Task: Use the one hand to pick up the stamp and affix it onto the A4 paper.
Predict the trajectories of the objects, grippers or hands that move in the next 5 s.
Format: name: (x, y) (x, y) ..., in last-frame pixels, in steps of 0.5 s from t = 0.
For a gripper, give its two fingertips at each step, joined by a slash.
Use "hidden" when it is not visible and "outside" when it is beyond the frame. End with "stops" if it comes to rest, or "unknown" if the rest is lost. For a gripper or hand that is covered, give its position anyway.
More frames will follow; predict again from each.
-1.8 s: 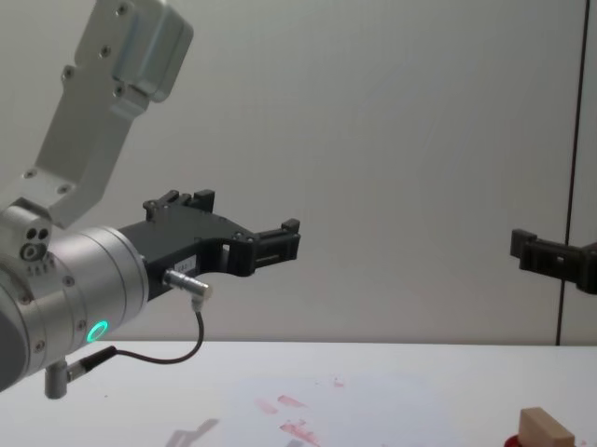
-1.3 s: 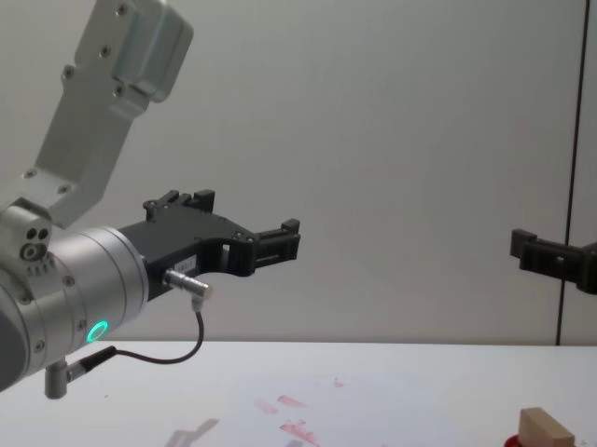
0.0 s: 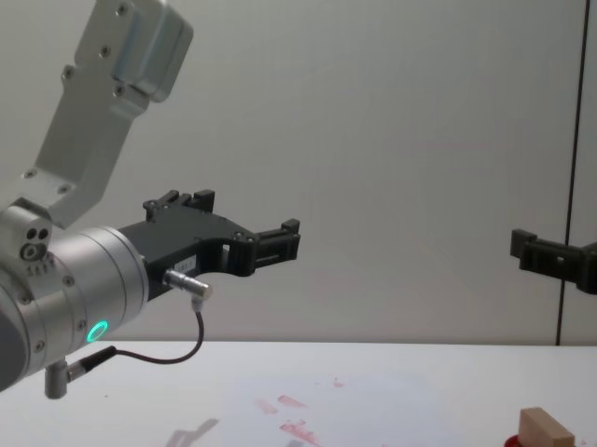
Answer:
robot's right gripper: (512, 245)/(595, 230) (512, 245)/(595, 230) (512, 245)/(595, 230) (512, 245)/(595, 230) (512, 245)/(595, 230) (512, 245)/(595, 230) (512, 246)/(594, 232) (528, 291)/outside (545, 376)/outside outside (501, 444)/(579, 410)

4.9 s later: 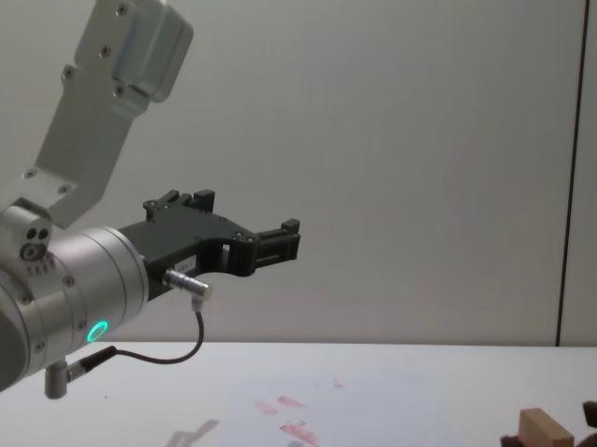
wooden block stamp: (546, 435) (546, 435) (546, 435) (546, 435) (546, 435) (546, 435) (546, 435) (546, 435) (542, 435) (533, 434) (525, 422)
robot's right gripper: outside/(581, 416) (501, 433)/(579, 401) (502, 445)/(579, 417) (487, 417)/(561, 392) (478, 413)/(551, 389) (479, 415)/(553, 392) (484, 427)/(559, 404) (480, 439)/(553, 415) (493, 438)/(535, 424) (508, 435)/(525, 429) (501, 423)/(518, 417)

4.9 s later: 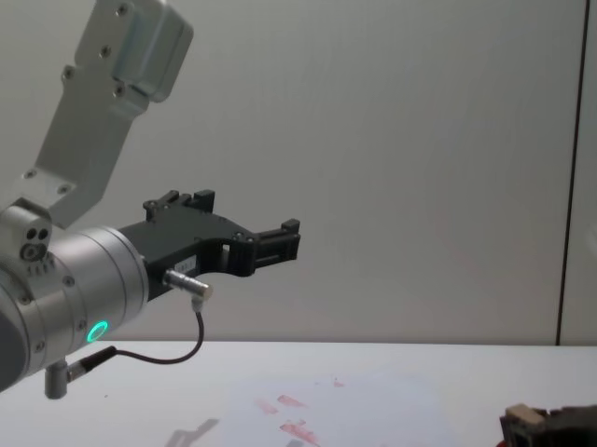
wooden block stamp: (529, 430) (482, 365) (421, 355) (376, 407) (361, 445) (358, 432) (378, 377) (430, 363) (472, 380) (499, 403) (513, 422)
robot's right gripper: (504, 429)/(521, 423) (463, 356)/(479, 349) (389, 334)/(404, 326) (353, 424)/(366, 414) outside outside/(344, 445) (345, 370)/(358, 362) (404, 351)/(417, 343) (469, 379)/(483, 371) (473, 400)/(486, 391) (493, 421)/(507, 412)

